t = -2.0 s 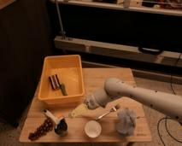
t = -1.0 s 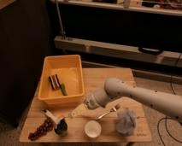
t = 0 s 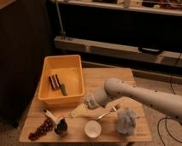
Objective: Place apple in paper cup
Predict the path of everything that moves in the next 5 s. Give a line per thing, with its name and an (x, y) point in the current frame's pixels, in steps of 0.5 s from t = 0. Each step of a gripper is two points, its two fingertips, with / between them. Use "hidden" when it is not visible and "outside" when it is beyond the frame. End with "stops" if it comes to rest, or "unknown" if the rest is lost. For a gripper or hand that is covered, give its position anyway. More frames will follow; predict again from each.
robot's right gripper: (70, 115)/(79, 105) (66, 107)/(77, 98) (66, 107)/(77, 98) (62, 110)/(74, 99) (66, 110)/(72, 99) (64, 116)/(65, 99) (65, 119)/(63, 99) (66, 121)/(65, 98) (67, 120)/(65, 97) (71, 117)/(65, 94) (69, 115)/(61, 94)

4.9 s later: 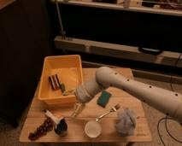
robot's right gripper: (70, 116)/(63, 94) (70, 115)/(58, 96) (69, 115)/(55, 97) (69, 115)/(53, 99) (67, 118)/(51, 103) (66, 119)/(50, 105) (67, 120)/(52, 106) (66, 122)/(51, 108) (66, 122)/(51, 109) stops

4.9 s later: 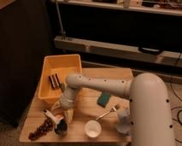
red-orange apple: (59, 118) (59, 118) (59, 118) (61, 117) (68, 112) (77, 106) (86, 103) (91, 110) (93, 123) (94, 129) (93, 129)
robot's right gripper: (65, 123)/(51, 110) (65, 123)/(51, 110) (61, 121)/(53, 115) (60, 120)/(56, 116) (67, 109)/(64, 105) (76, 104)/(74, 100) (88, 100)/(85, 95) (92, 107)/(90, 102) (97, 122)/(94, 116) (96, 126)/(93, 119) (94, 125)/(92, 119)

